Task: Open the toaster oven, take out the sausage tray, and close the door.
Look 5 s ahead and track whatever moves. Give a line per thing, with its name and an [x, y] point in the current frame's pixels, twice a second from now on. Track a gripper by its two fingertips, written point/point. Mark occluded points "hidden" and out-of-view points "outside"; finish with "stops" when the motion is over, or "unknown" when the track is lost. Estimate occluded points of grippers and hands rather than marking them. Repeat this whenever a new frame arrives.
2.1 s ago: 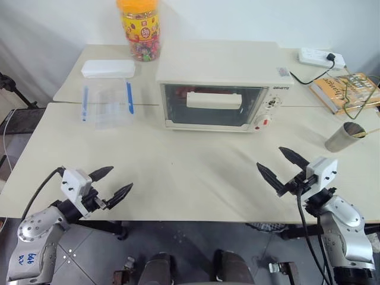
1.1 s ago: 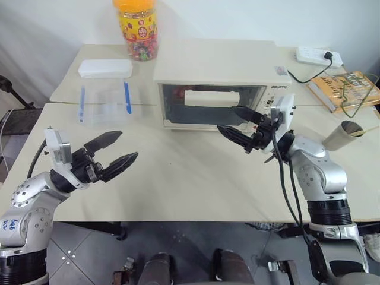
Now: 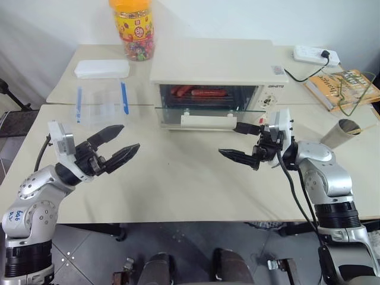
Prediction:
glass toaster oven door: [208, 117] [209, 124] [211, 132] [211, 148] [203, 150] [204, 149] [201, 149] stops
metal baking tray: [204, 93] [205, 93] [207, 93] [211, 93] [204, 93] [204, 92] [201, 92] [199, 91] [197, 93] [196, 95] [196, 98]
red sausage: [208, 93] [210, 93] [213, 93] [216, 93] [209, 92] [209, 91] [205, 91] [203, 90] [202, 94] [201, 97] [202, 101]
red sausage: [185, 89] [186, 89] [189, 89] [193, 89] [185, 89] [185, 88] [181, 88] [179, 88] [179, 90] [179, 92] [179, 95]
red sausage: [177, 88] [179, 88] [180, 87] [185, 87] [177, 88] [177, 87] [173, 87] [171, 86] [171, 88] [172, 90] [171, 93]
cream table mat: [201, 163] [202, 162] [205, 162] [208, 162] [201, 161] [201, 161] [198, 161] [196, 161] stops
left gripper: [124, 126]/[140, 144] [147, 96]/[150, 97] [175, 111]/[178, 113] [180, 138]/[181, 140] [166, 142]/[171, 146] [133, 127]/[150, 143] [139, 118]/[155, 136] [144, 101]/[160, 120] [145, 106]/[161, 124] [146, 110]/[161, 129] [150, 99]/[165, 118]
right gripper: [231, 127]/[218, 150] [232, 136]/[216, 162] [233, 142]/[220, 169] [272, 153]/[254, 175] [244, 114]/[227, 136] [208, 100]/[205, 109] [202, 100]/[201, 108] [199, 100]/[199, 107] [201, 100]/[200, 106] [203, 101]/[202, 105] [202, 108]/[202, 110]

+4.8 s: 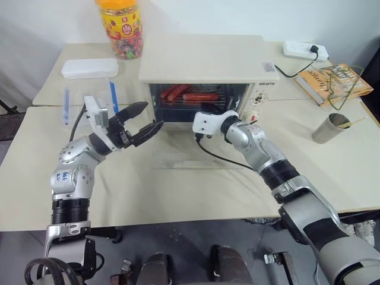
glass toaster oven door: [198, 149] [199, 149] [202, 149] [204, 148] [205, 148] [205, 148] [205, 148] [204, 149] [204, 150] [204, 148] [209, 114]
metal baking tray: [195, 95] [197, 103] [203, 122] [209, 138] [201, 139] [198, 139] [196, 142] [166, 149] [121, 157] [95, 152] [97, 150]
red sausage: [201, 97] [203, 107] [210, 125] [217, 141] [209, 141] [205, 140] [204, 143] [176, 148] [133, 151] [108, 143] [111, 141]
red sausage: [178, 92] [180, 100] [187, 118] [193, 134] [182, 138] [177, 138] [176, 142] [143, 154] [106, 171] [88, 170] [91, 169]
red sausage: [170, 90] [173, 97] [180, 115] [185, 131] [173, 135] [167, 136] [166, 140] [134, 154] [96, 175] [78, 176] [81, 174]
cream table mat: [194, 161] [195, 161] [198, 161] [201, 160] stops
left gripper: [148, 103]/[164, 122] [151, 93]/[167, 112] [150, 97]/[164, 113] [149, 118]/[160, 124] [161, 121]/[160, 132] [163, 127]/[161, 133] [162, 133]/[161, 136] [130, 147]/[130, 150] [89, 168]/[91, 171] [67, 171]/[70, 174] [69, 169]/[72, 172]
right gripper: [201, 103]/[201, 106] [203, 114]/[203, 117] [210, 134]/[210, 136] [217, 150]/[218, 153] [210, 151]/[211, 154] [207, 150]/[208, 153] [206, 153]/[207, 156] [235, 151]/[230, 166] [254, 164]/[253, 169] [246, 164]/[246, 166] [258, 112]/[257, 115]

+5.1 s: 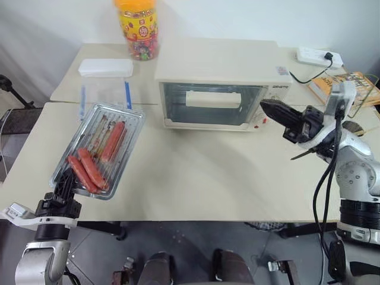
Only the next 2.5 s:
metal baking tray: [99, 150] [161, 166] [218, 167] [226, 174] [218, 186] [213, 186]
red sausage: [113, 141] [174, 160] [225, 170] [233, 179] [224, 191] [218, 191]
red sausage: [92, 169] [145, 176] [190, 169] [203, 172] [203, 185] [196, 187]
red sausage: [82, 174] [135, 177] [182, 166] [196, 168] [197, 181] [190, 183]
cream table mat: [204, 162] [205, 162] [210, 160] [211, 158] [209, 160] [202, 162]
left gripper: [71, 169]/[73, 172] [129, 166]/[130, 170] [183, 155]/[182, 158] [198, 155]/[195, 160] [189, 160]/[182, 166] [154, 163]/[145, 162]
right gripper: [261, 100]/[260, 103] [274, 145]/[263, 175] [302, 175]/[289, 202] [306, 178]/[289, 205] [302, 174]/[285, 201] [293, 175]/[279, 201]

